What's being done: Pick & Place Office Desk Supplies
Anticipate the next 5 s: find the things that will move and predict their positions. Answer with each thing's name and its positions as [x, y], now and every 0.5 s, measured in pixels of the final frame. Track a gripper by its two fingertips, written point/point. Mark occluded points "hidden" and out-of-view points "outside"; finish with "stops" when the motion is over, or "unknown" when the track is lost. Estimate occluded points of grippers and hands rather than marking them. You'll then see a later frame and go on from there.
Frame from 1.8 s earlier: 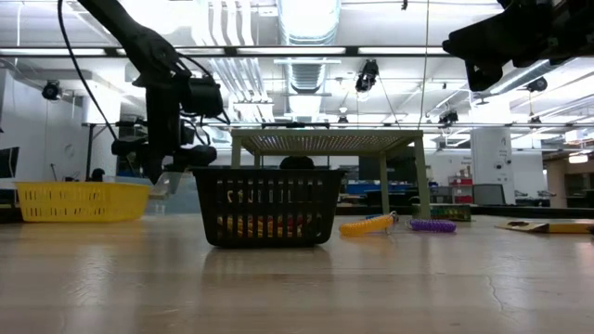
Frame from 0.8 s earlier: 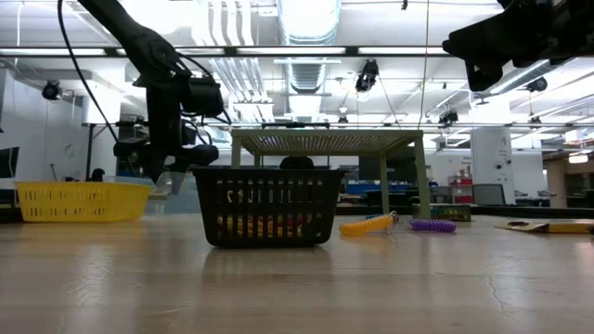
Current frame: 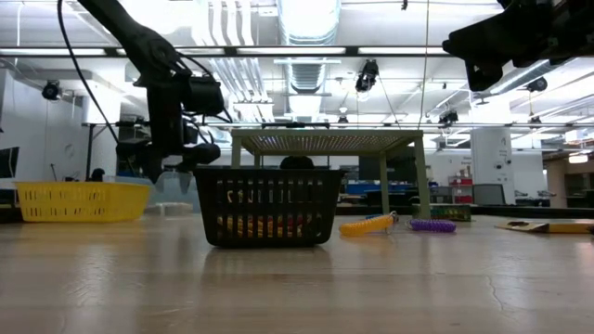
robot's left gripper: [162, 189]/[185, 191] [172, 149]/[193, 147] [188, 97]/[203, 89] [175, 68]/[170, 50] [136, 74]/[105, 41] outside outside outside outside outside outside

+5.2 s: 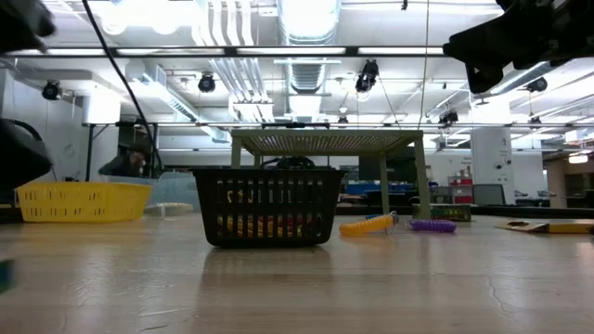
yellow and green colored pencil box: [2, 276] [63, 239] [118, 200] [152, 149] [154, 135] [146, 148] [153, 157] [163, 161] [165, 173] [163, 187] [165, 196]
robot's left gripper: outside [80, 260]/[69, 259] [125, 203]/[134, 199] [160, 145]/[173, 138] [151, 142]/[167, 136] [141, 149]/[157, 146] [142, 158]/[156, 159] [159, 158]/[171, 158] [158, 168]/[170, 168] [156, 191]/[169, 193] [157, 194]/[173, 195]

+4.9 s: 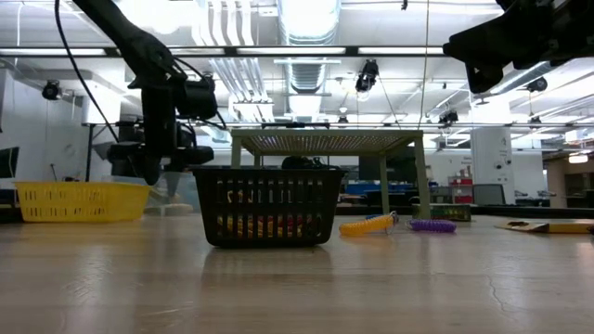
yellow and green colored pencil box: [165, 195] [166, 199] [166, 208] stops
robot's left gripper: [158, 194]/[171, 195] [155, 193]/[179, 195] [152, 183]/[177, 184] [171, 131]/[189, 123] [207, 64]/[209, 48] [200, 16]/outside [192, 3]/outside [187, 8]/outside [183, 28]/[177, 16] [179, 41]/[173, 30] [176, 49]/[169, 40]
robot's right gripper: [448, 43]/[443, 49] [448, 43]/[444, 49] [448, 43]/[444, 49] [448, 43]/[443, 49] [448, 43]/[444, 49] [449, 43]/[444, 49] [448, 43]/[443, 49] [448, 43]/[443, 49] [449, 43]/[444, 49] [449, 44]/[443, 48] [446, 21]/[441, 28]

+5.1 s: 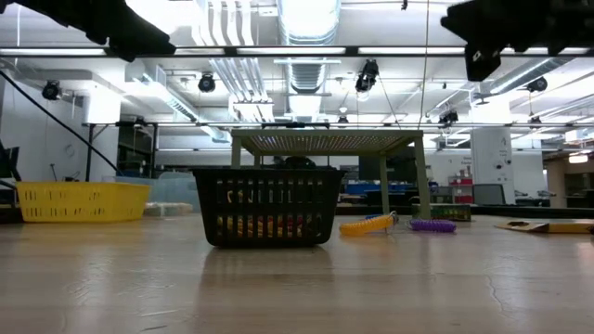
yellow and green colored pencil box with hang tab: [555, 226] [555, 226] [555, 226] [555, 226] [555, 226] [555, 226] [555, 226] [538, 227] [506, 230] [519, 240] [526, 259]
orange spiral keychain: [367, 225] [367, 225] [367, 225] [367, 225] [367, 225] [367, 225] [367, 225] [367, 225] [360, 226] [354, 226] [353, 226]
purple spiral keychain: [432, 225] [432, 225] [432, 225] [432, 225] [432, 225] [432, 225] [432, 225] [432, 225] [408, 227] [391, 227] [390, 227]
robot's right gripper: [446, 12]/[441, 20] outside [429, 14]/[428, 20] [456, 77]/[457, 79] [515, 154]/[517, 156] [575, 203]/[578, 204] [579, 217]/[582, 216] [557, 227]/[560, 227] [517, 237]/[519, 238] [558, 247]/[560, 248] [568, 277]/[570, 278]

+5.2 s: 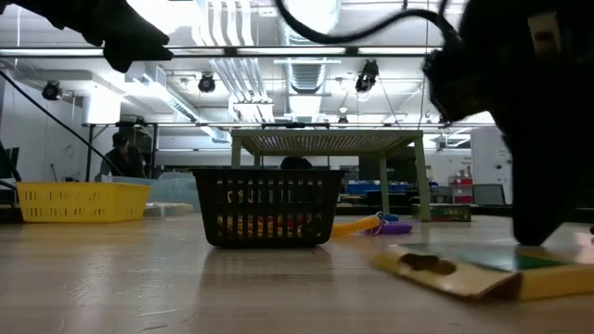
yellow and green colored pencil box with hang tab: [520, 268] [367, 272] [215, 275] [93, 278] stops
black plastic basket: [268, 207] [252, 206] [236, 206] [222, 205] [215, 205] [209, 204] [208, 204] [208, 204] [208, 204] [208, 204] [215, 204]
robot's left gripper: [173, 56]/[169, 42] [173, 56]/[169, 42] [172, 59]/[167, 46] [172, 60]/[167, 46] [171, 62]/[167, 47] [172, 61]/[167, 47] [171, 62]/[166, 49] [172, 60]/[168, 46] [153, 47]/[136, 21] stops
robot's right gripper: [542, 263]/[543, 265] [368, 307]/[371, 307] [240, 238]/[245, 240] [110, 245]/[116, 248] [151, 199]/[157, 202] [146, 96]/[150, 98] [133, 135]/[137, 137] [124, 132]/[128, 135] [142, 163]/[145, 167] [80, 154]/[84, 157] [147, 187]/[150, 188]

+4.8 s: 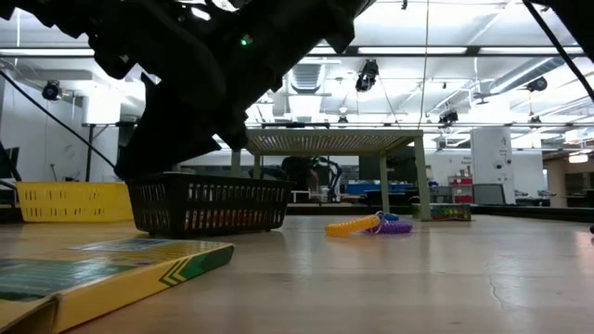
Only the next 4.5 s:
yellow and green colored pencil box with hang tab: [96, 276] [96, 276] [96, 276] [96, 276] [96, 276] [96, 276] [96, 276] [97, 276] [121, 269] [225, 274]
black plastic basket: [208, 204] [227, 204] [246, 204] stops
robot's left gripper: [153, 47]/[136, 21] [153, 47]/[136, 20] [152, 49]/[135, 22] [147, 77]/[122, 50] [118, 116]/[88, 84] [111, 93]/[75, 54] stops
robot's right gripper: [119, 171]/[123, 172] [210, 219]/[213, 218] [206, 175]/[208, 175] [207, 129]/[207, 129] [192, 160]/[192, 160] [84, 200]/[84, 200] [98, 206]/[99, 206] [133, 234]/[133, 234] [203, 250]/[203, 250] [294, 248]/[294, 248]

